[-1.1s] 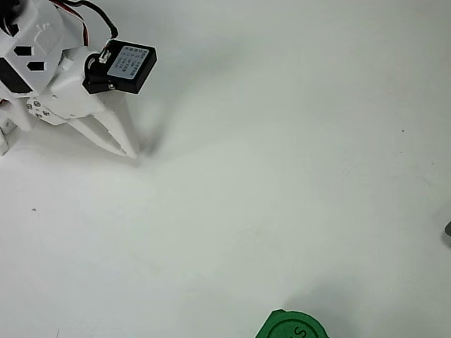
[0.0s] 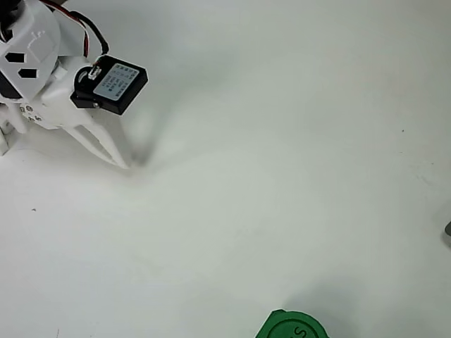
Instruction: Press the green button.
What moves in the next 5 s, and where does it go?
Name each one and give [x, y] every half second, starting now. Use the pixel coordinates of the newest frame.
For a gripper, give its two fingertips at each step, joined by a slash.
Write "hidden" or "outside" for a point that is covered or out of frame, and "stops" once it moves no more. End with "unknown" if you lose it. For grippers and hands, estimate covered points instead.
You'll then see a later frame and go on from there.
white robot gripper: [118, 165]/[128, 168] [149, 173]/[160, 177] [202, 217]/[212, 222] [255, 278]/[267, 283] [266, 317]/[278, 322] [267, 332]/[279, 336] [276, 337]/[288, 337] [277, 337]/[291, 337] [276, 337]/[289, 337] stops

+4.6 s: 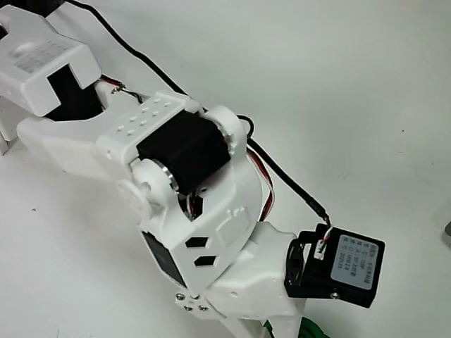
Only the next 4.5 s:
white robot gripper: [274, 337]/[288, 337] [272, 337]/[286, 337] [288, 296]/[302, 299] [245, 219]/[258, 221] [161, 124]/[173, 125] [122, 99]/[132, 97] [136, 143]/[146, 142] [133, 183]/[144, 185] [101, 187]/[110, 190] [101, 187]/[110, 190]

